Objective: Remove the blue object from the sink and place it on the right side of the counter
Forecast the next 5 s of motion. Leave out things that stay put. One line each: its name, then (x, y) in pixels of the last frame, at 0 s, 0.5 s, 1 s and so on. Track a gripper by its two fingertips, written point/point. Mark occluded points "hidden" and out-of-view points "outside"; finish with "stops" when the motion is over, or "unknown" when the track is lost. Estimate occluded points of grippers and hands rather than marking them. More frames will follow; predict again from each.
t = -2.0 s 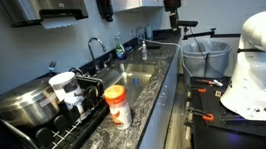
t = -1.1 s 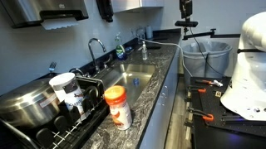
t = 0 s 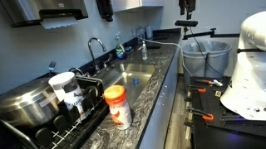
gripper: (182, 15)/(188, 19) (165, 14)/(173, 19) (149, 17)/(157, 22) (142, 23)/(152, 27) (141, 24)/(151, 27) (129, 34)/(140, 39) (126, 49)/(137, 52) (129, 57)/(140, 59) (129, 56)/(139, 58) (128, 64)/(138, 67) (129, 71)/(138, 73)

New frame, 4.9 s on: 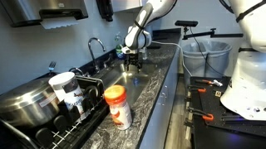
small translucent blue cup: (136, 81) (136, 81) (136, 81) (136, 81) (136, 81) (136, 81) (136, 81) (136, 80) (136, 75) (134, 67) (133, 62)
gripper: (129, 71)/(138, 73) (129, 73)/(138, 74) (129, 78)/(138, 78) (129, 78)/(139, 79) (133, 79)/(142, 80) (132, 78)/(141, 80) (132, 80)/(141, 81) (133, 81)/(139, 82) (133, 75)/(139, 76) (131, 68)/(137, 69) (131, 64)/(137, 65)

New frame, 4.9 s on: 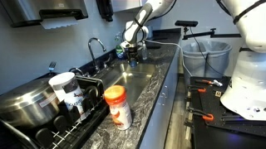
small translucent blue cup: (133, 63) (135, 59) (138, 57) (139, 57) (140, 54) (138, 52) (135, 53) (134, 55) stops
gripper: (130, 65)/(137, 65) (132, 59)/(138, 60) (136, 57)/(141, 58) (137, 57)/(142, 58) (139, 53)/(143, 56) (137, 50)/(139, 53) (135, 52)/(137, 55) (133, 55)/(135, 58) (133, 56)/(134, 58) (133, 53)/(135, 57) (133, 48)/(135, 52)

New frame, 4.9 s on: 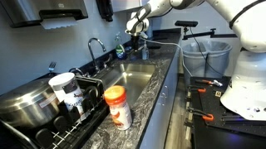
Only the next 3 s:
gripper: (133, 49)/(135, 53) (133, 45)/(136, 49) (133, 46)/(137, 50) (137, 49)/(143, 53) (138, 49)/(144, 53) (141, 53)/(143, 57) (145, 55)/(144, 60)

